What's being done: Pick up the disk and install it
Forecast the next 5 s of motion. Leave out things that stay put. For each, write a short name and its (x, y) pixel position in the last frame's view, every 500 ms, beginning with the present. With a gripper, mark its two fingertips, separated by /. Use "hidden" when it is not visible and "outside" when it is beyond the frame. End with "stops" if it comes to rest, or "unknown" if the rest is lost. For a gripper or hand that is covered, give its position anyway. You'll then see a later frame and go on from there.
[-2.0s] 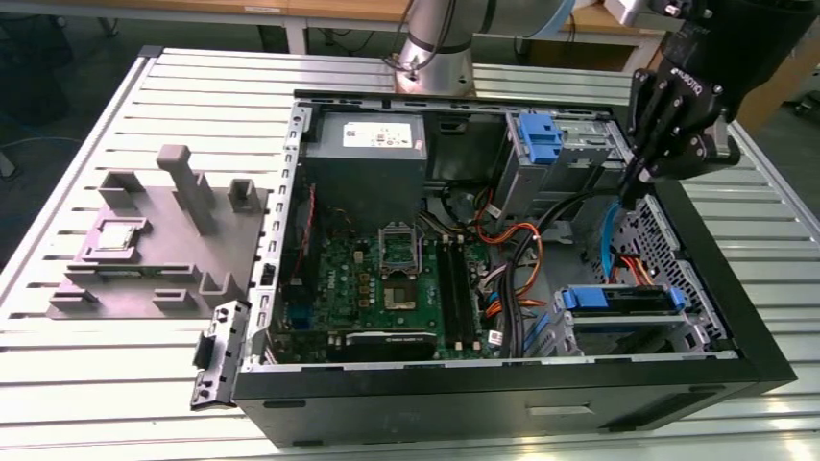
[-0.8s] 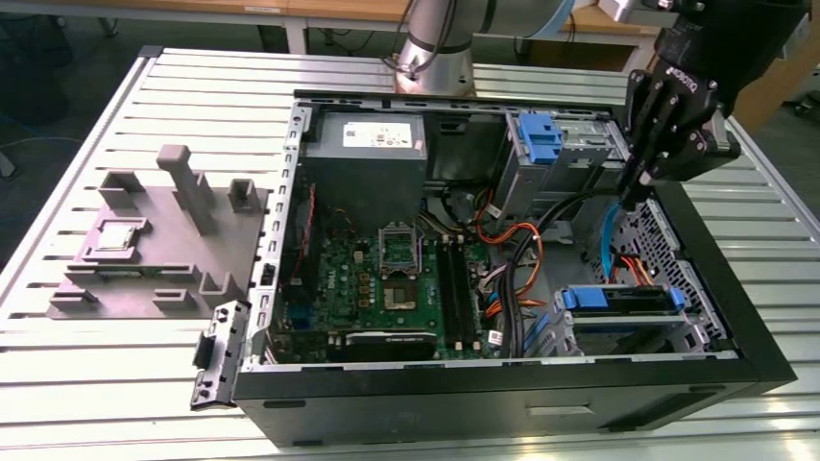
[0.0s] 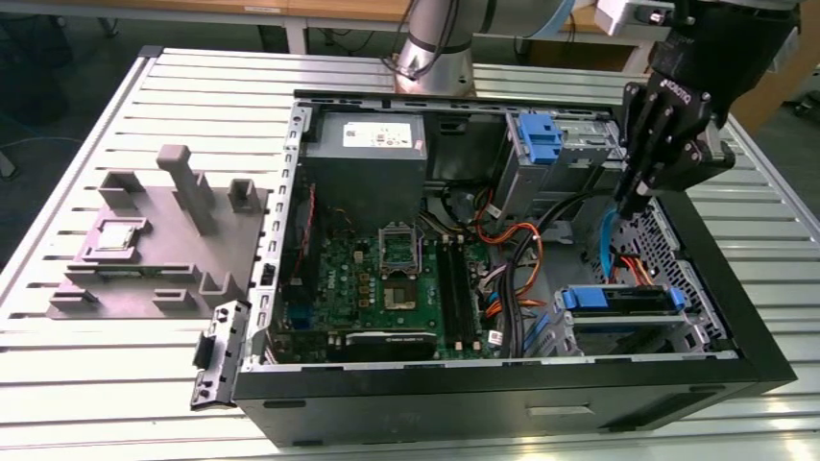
gripper: (625, 200)/(631, 210) (622, 206)/(628, 216) (623, 213)/(629, 222) (629, 221)/(630, 223) (634, 228)/(634, 228) (639, 234)/(642, 238) (641, 239)/(649, 246) (638, 244)/(646, 252) (637, 245)/(648, 256) (636, 246)/(648, 258) (640, 251)/(644, 254)

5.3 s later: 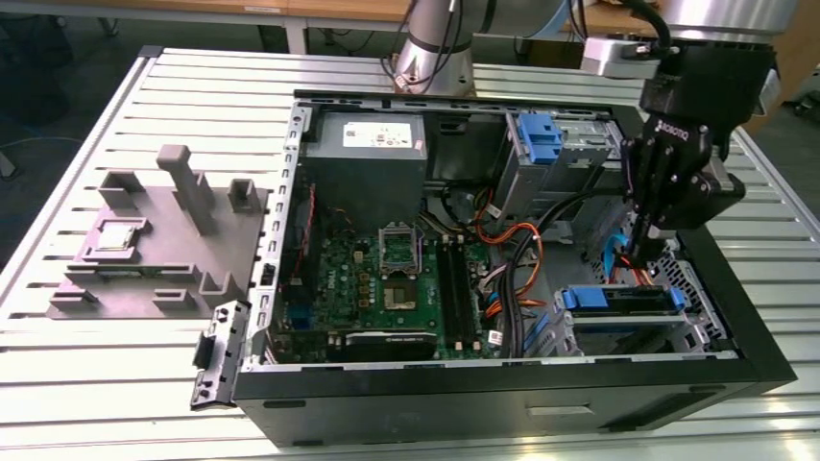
gripper: (642, 255)/(645, 258) (638, 256)/(642, 260) (638, 261)/(641, 265) (638, 263)/(642, 267) (638, 263)/(642, 267) (638, 263)/(642, 267) (638, 264)/(642, 269) (635, 264)/(638, 268) (636, 270)/(639, 274) stops

